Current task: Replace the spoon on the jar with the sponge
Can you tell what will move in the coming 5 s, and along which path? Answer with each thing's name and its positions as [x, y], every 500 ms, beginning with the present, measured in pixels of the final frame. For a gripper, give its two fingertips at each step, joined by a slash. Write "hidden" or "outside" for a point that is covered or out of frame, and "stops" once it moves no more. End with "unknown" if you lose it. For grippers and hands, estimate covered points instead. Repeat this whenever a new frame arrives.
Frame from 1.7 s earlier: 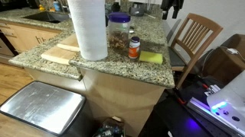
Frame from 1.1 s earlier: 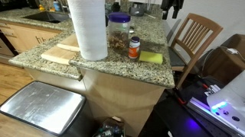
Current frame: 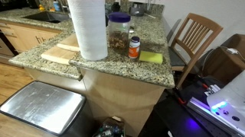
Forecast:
gripper: outside outside/[144, 3] [130, 3]/[128, 9] [127, 7]/[125, 13] [125, 13]/[123, 19] [122, 14]/[121, 17] [120, 15]/[120, 16] [124, 8]/[124, 9] outside [162, 9]/[161, 9] [159, 14]/[154, 15]

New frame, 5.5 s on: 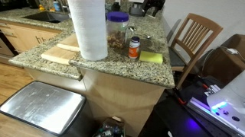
gripper: [153, 16]/[144, 16] [149, 20]/[140, 20] [141, 25]/[132, 25] [139, 26]/[130, 26] [135, 28]/[126, 27] [133, 29]/[124, 28] [137, 29]/[127, 29] [137, 30]/[127, 29] [134, 30]/[124, 29] [135, 27]/[126, 26] [138, 24]/[128, 24]

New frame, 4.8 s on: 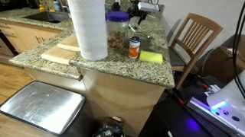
gripper: [138, 24]/[128, 23] [138, 27]/[128, 27] [138, 31]/[129, 30] [135, 30]/[131, 30] [134, 30]/[133, 30] [137, 24]/[136, 24] [146, 13]/[142, 12] [142, 26]/[134, 24] [139, 30]/[130, 30] [136, 30]/[129, 30] [136, 30]/[130, 31]

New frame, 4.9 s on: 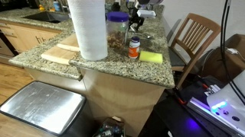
white plastic spoon: [131, 28] [131, 28] [131, 28] [131, 28] [136, 24] [141, 19] [148, 21] [147, 27] [142, 34] [139, 38] [140, 38]
gripper: [136, 30]/[129, 31] [136, 30]/[132, 30] [134, 31]/[133, 31] [136, 30]/[135, 30] [141, 20]/[140, 20] [146, 19]/[145, 19] [156, 22]/[156, 22] [154, 31]/[154, 31] [144, 41]/[144, 41] [146, 40]/[146, 40] [146, 38]/[145, 39]

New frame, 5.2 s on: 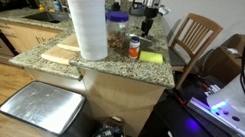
gripper: [146, 35]/[143, 37] [148, 25]/[144, 25] [156, 15]/[156, 12] [155, 23]/[158, 20] [162, 29]/[171, 25] [155, 40]/[163, 44] [153, 44]/[160, 47] [147, 50]/[152, 56] [151, 53]/[155, 61] [154, 51]/[158, 61] [156, 53]/[159, 62]

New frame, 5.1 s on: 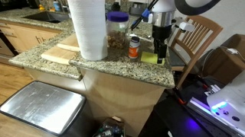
yellow sponge: [153, 58] [153, 59] [153, 59] [155, 56] [160, 46] [165, 36] [160, 15] [151, 0] [143, 1] [133, 2] [122, 3]
gripper: [156, 53]/[159, 62] [157, 56]/[160, 64] [157, 59]/[159, 64] [158, 61]/[158, 63] [162, 51]/[162, 52] [171, 34]/[172, 35] [166, 22]/[166, 24] outside [144, 6]/[143, 8] [125, 5]/[124, 6] [123, 6]/[122, 7]

